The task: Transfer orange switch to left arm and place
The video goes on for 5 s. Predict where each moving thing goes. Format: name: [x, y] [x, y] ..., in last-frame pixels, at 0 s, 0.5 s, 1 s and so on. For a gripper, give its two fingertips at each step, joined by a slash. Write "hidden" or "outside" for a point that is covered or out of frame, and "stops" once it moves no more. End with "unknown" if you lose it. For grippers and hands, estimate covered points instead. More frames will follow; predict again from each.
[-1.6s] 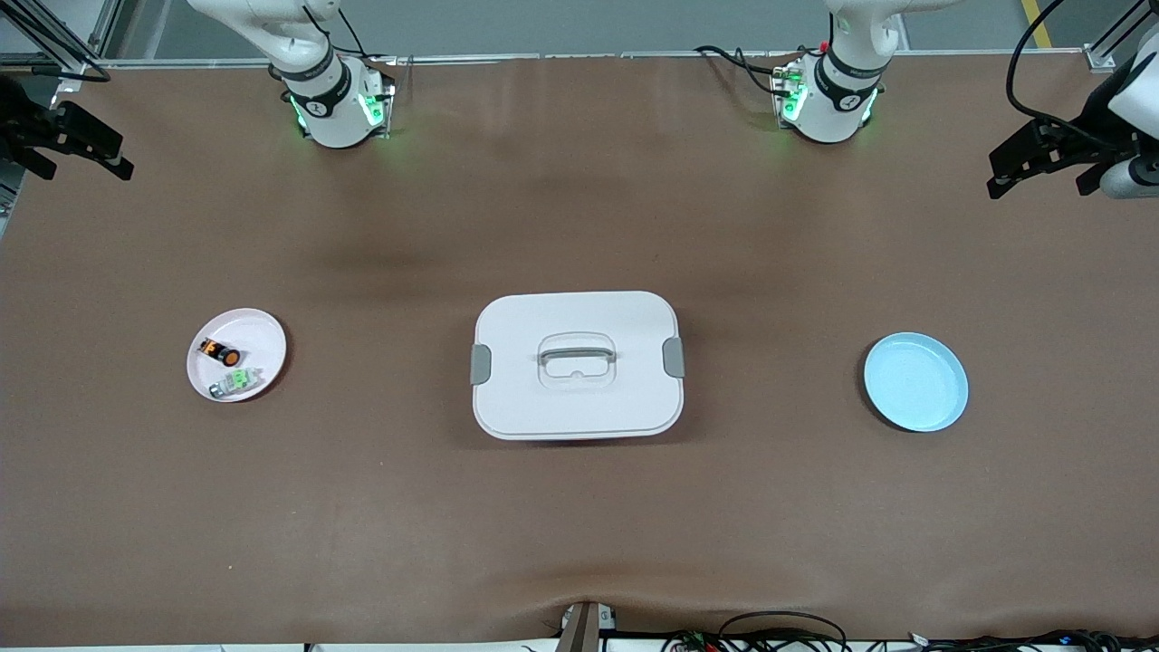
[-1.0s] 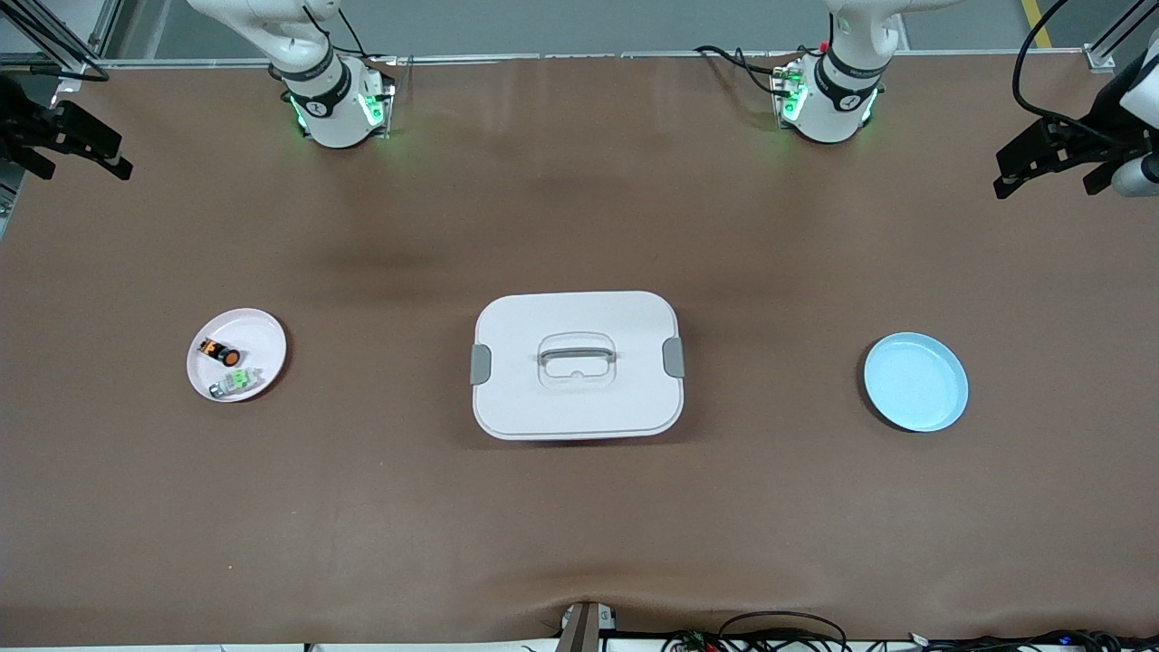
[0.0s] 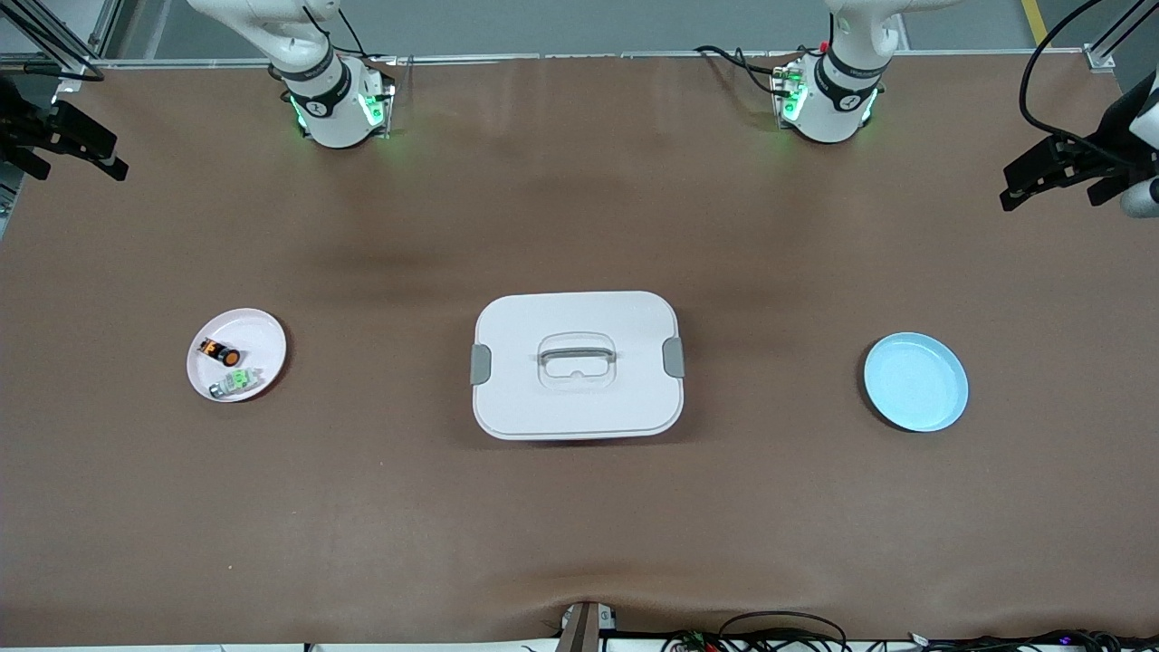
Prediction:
robot's left gripper: [1007, 203]/[1087, 199] [1000, 210]/[1079, 206] [999, 210]/[1078, 206] [997, 210]/[1076, 206] [993, 212]/[1072, 209] [992, 212]/[1071, 209] [991, 212]/[1070, 209] stops
robot's right gripper: [51, 174]/[124, 175] [48, 187]/[118, 190] [61, 208]/[128, 214] [104, 253]/[160, 262] [151, 271]/[200, 281] [184, 308]/[226, 319] [197, 328]/[235, 341] [197, 339]/[234, 354] [203, 341]/[239, 355] stops

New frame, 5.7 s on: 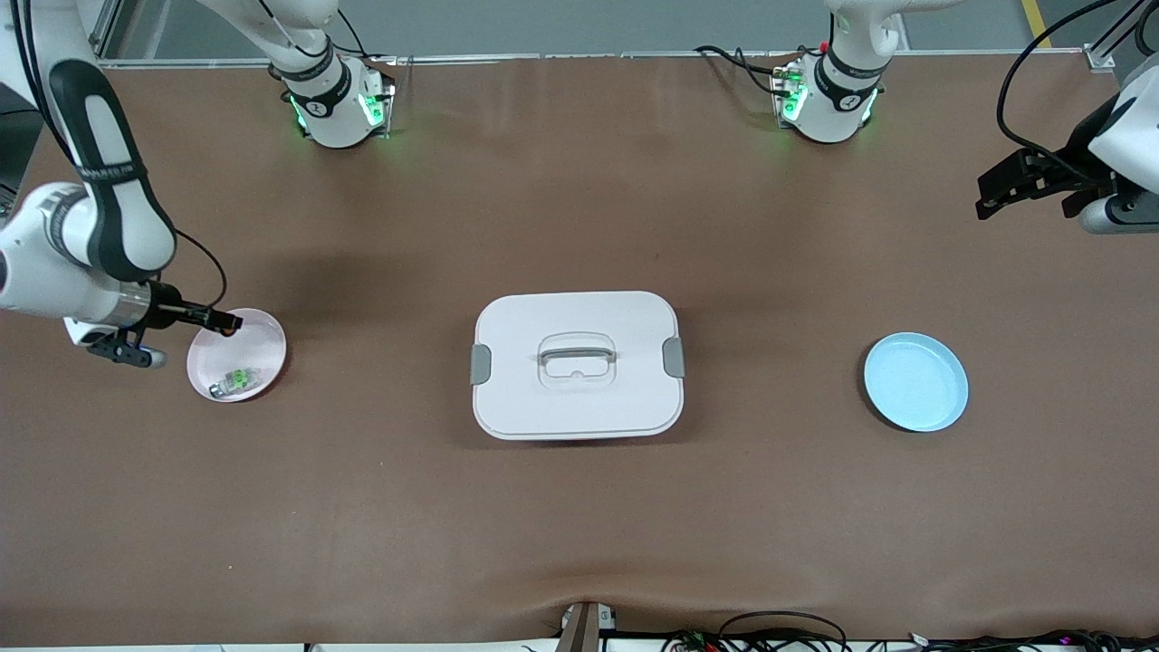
orange and black switch: [221, 321] [282, 276] [343, 231] [457, 205] [579, 183] [650, 198] [688, 200] stops
robot's left gripper: [982, 212]/[1060, 211] [971, 211]/[1050, 211] [973, 207]/[1054, 208] [969, 211]/[1050, 212] [914, 216]/[992, 224] [837, 197]/[906, 214] [786, 175]/[845, 194] [724, 177]/[776, 200] [709, 181]/[751, 212] [710, 192]/[744, 217] [704, 210]/[734, 232]
robot's right gripper: [206, 314]/[236, 321] [223, 255]/[256, 269] [313, 211]/[347, 234] [434, 173]/[465, 202] [579, 167]/[603, 201] [662, 186]/[676, 226] [704, 199]/[710, 241] stops

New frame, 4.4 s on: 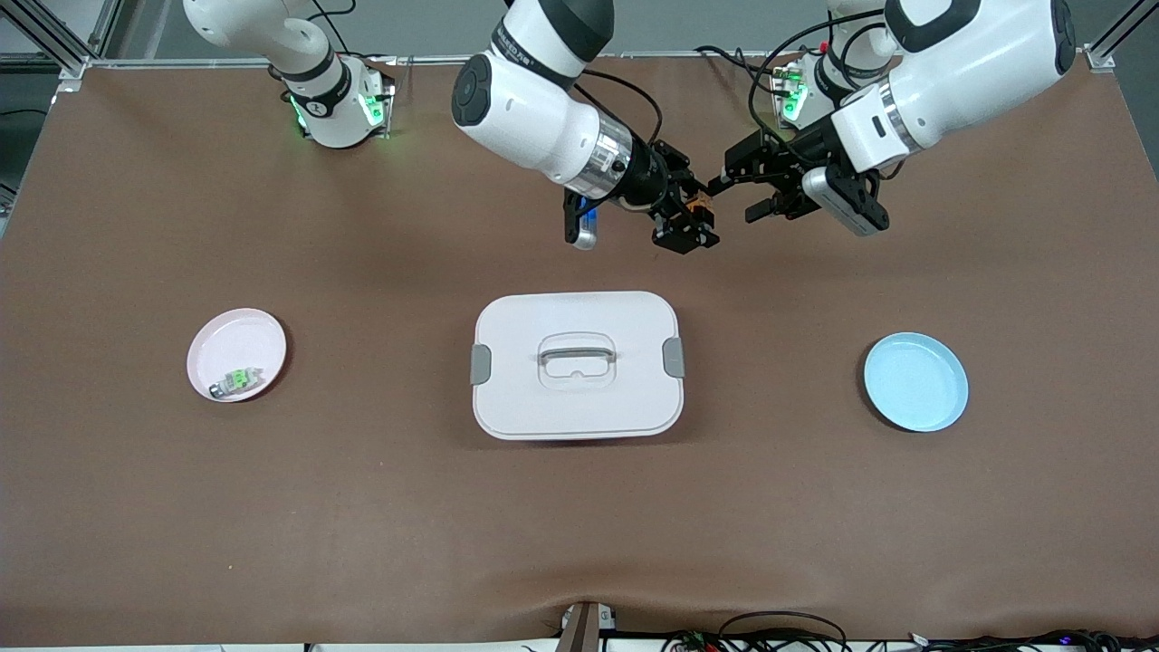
orange and black switch: [695, 201] [695, 201] [695, 201] [695, 202] [695, 203] [700, 204] [764, 252] [835, 307] [874, 341] [897, 361] [913, 369]
robot's left gripper: [710, 190]/[745, 216] [707, 208]/[738, 230] [688, 212]/[716, 232] [689, 219]/[706, 231] [688, 219]/[705, 231] [691, 222]/[709, 234] [746, 255]/[766, 267] [822, 297]/[840, 313] [868, 332]/[882, 352] [890, 352]/[900, 373] [917, 362]/[922, 383]
robot's right gripper: [708, 199]/[714, 240] [708, 198]/[715, 240] [709, 198]/[715, 240] [709, 199]/[715, 241] [707, 196]/[713, 243] [705, 192]/[711, 248] [672, 172]/[686, 230] [598, 142]/[628, 192] [495, 140]/[543, 170] [392, 166]/[448, 181] [276, 193]/[336, 195]

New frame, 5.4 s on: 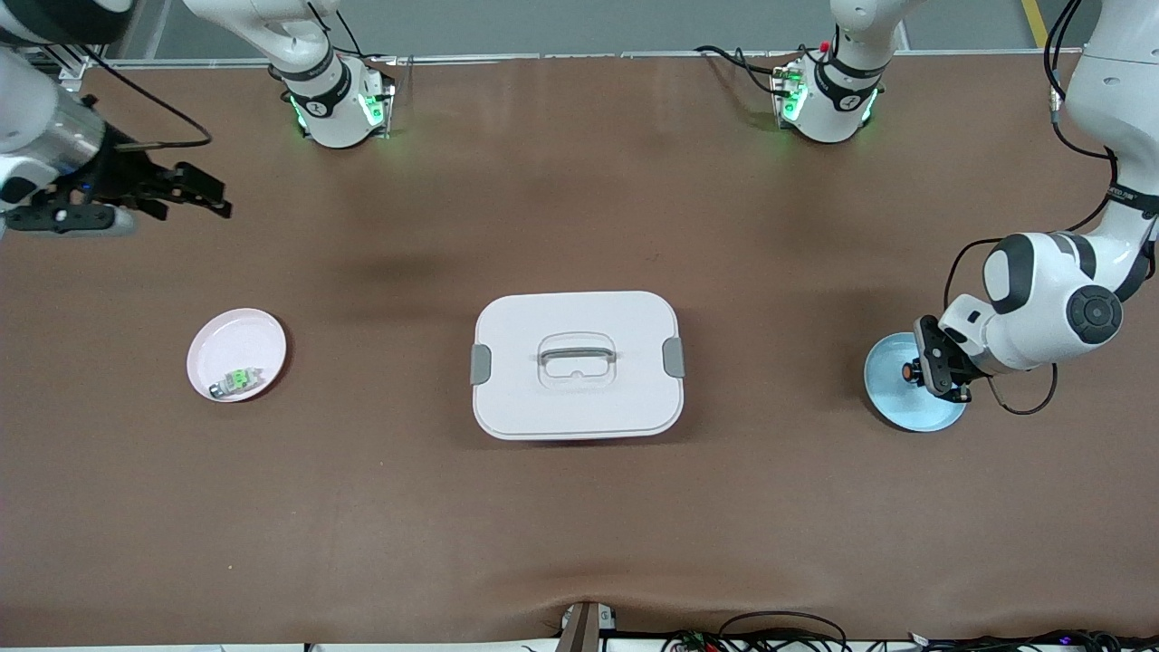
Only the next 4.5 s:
robot's left gripper: [917, 364]/[922, 384] [919, 356]/[930, 403] [921, 335]/[957, 380] [946, 311]/[1005, 335] [931, 304]/[996, 296] [944, 282]/[1010, 266] [942, 254]/[1013, 241] [947, 214]/[1022, 206] [963, 179]/[1040, 177] [973, 180]/[1050, 178]
robot's right gripper: [166, 214]/[225, 212] [107, 217]/[170, 217] [58, 202]/[126, 204] stops

